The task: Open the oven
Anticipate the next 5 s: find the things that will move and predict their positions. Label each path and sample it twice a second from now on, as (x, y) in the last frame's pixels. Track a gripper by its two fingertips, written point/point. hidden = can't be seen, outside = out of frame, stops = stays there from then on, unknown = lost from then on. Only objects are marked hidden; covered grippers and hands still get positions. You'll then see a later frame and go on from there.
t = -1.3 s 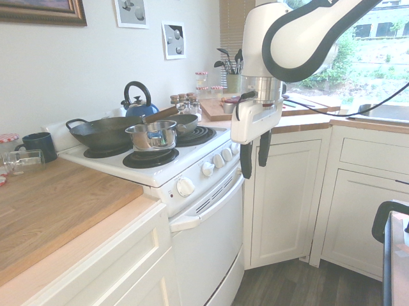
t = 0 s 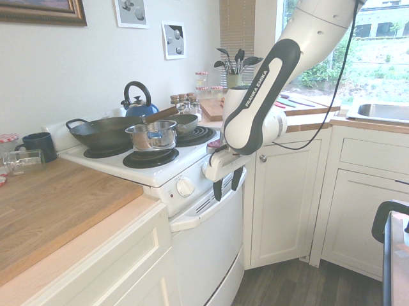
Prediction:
white oven door: (210, 237) (210, 237) (210, 237) (215, 238) (224, 240) (232, 243) (235, 244) (235, 244) (235, 244) (235, 244) (230, 242)
robot gripper: (219, 201)/(234, 191) (213, 205)/(227, 194) (209, 208)/(222, 197) (216, 208)/(228, 197) (231, 205)/(241, 193) (245, 203)/(254, 190) (252, 209)/(260, 195) (253, 219)/(261, 205) (253, 226)/(263, 213) (254, 233)/(264, 220) (253, 232)/(262, 219)

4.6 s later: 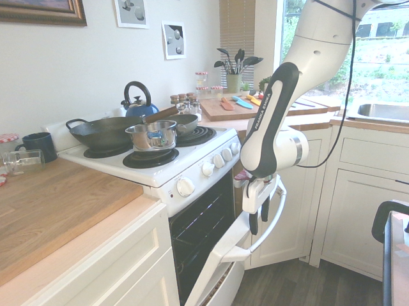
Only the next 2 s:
white oven door: (235, 244) (229, 242) (247, 247) stops
robot gripper: (254, 235)/(265, 221) (253, 231)/(261, 218) (299, 236)/(300, 223) (316, 242)/(317, 229) (276, 220)/(290, 211)

